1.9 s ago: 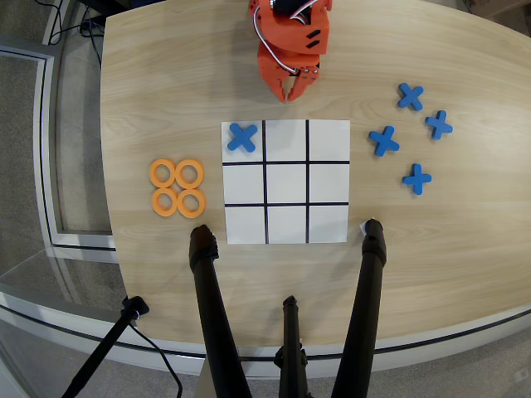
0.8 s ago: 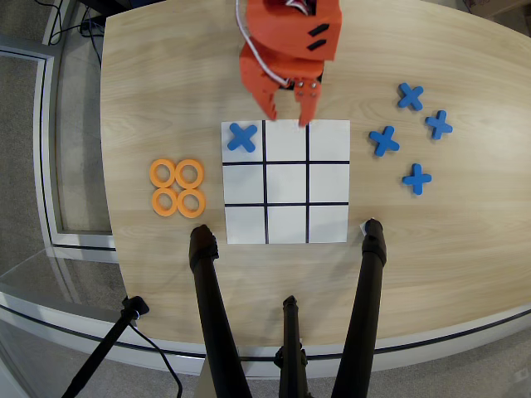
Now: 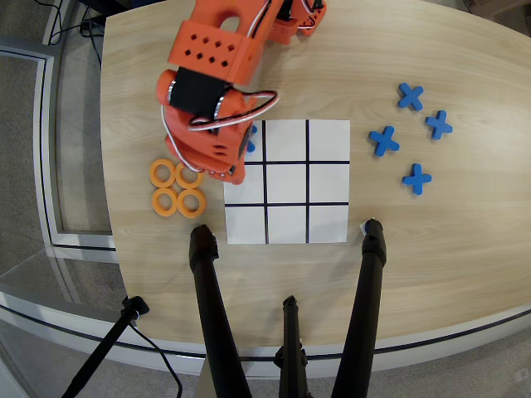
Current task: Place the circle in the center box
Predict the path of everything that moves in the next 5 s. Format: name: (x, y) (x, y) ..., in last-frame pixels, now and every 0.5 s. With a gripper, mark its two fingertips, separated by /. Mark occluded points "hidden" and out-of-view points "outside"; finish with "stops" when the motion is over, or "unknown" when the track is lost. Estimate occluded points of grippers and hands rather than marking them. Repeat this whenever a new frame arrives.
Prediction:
orange ring: (189, 173) (189, 173) (189, 173) (189, 173) (189, 173) (189, 172) (188, 170) (187, 167) (182, 151) (176, 138) (172, 125)
gripper: (210, 171)/(229, 180) (195, 175)/(212, 183) (190, 176)/(207, 185) (191, 174)/(207, 182) (191, 172)/(207, 180) (193, 171)/(208, 179) (192, 170)/(208, 179) (189, 163)/(205, 171) (191, 144)/(208, 152) (183, 131)/(193, 136) (188, 123)/(190, 124)

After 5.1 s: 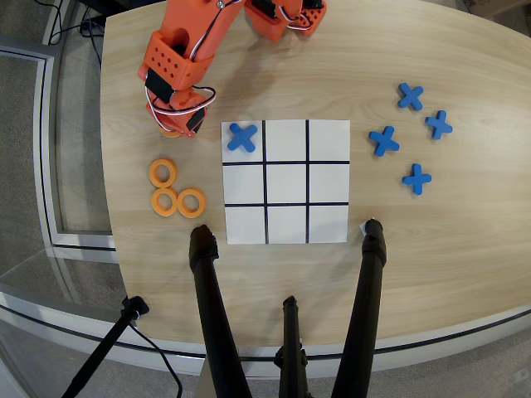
orange ring: (172, 123) hidden hidden (295, 183) hidden hidden hidden hidden (286, 183) stops
gripper: (188, 123)/(190, 124) (193, 132)/(195, 133) (252, 175)/(254, 177) (309, 186)/(312, 186) (299, 183)/(302, 184) (298, 181)/(301, 181) (296, 185)/(299, 186) (294, 184)/(313, 191) (295, 176)/(321, 184) (297, 115)/(323, 116) (289, 102)/(310, 101)

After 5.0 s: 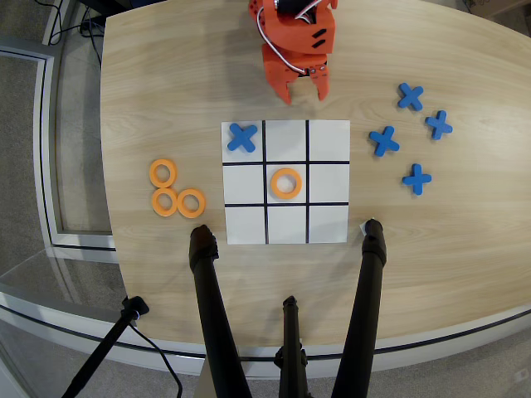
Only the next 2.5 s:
gripper: (289, 102)/(310, 101) (287, 99)/(287, 99) (250, 91)/(250, 91) (206, 22)/(206, 23) (206, 18)/(206, 18) (206, 18)/(206, 18)

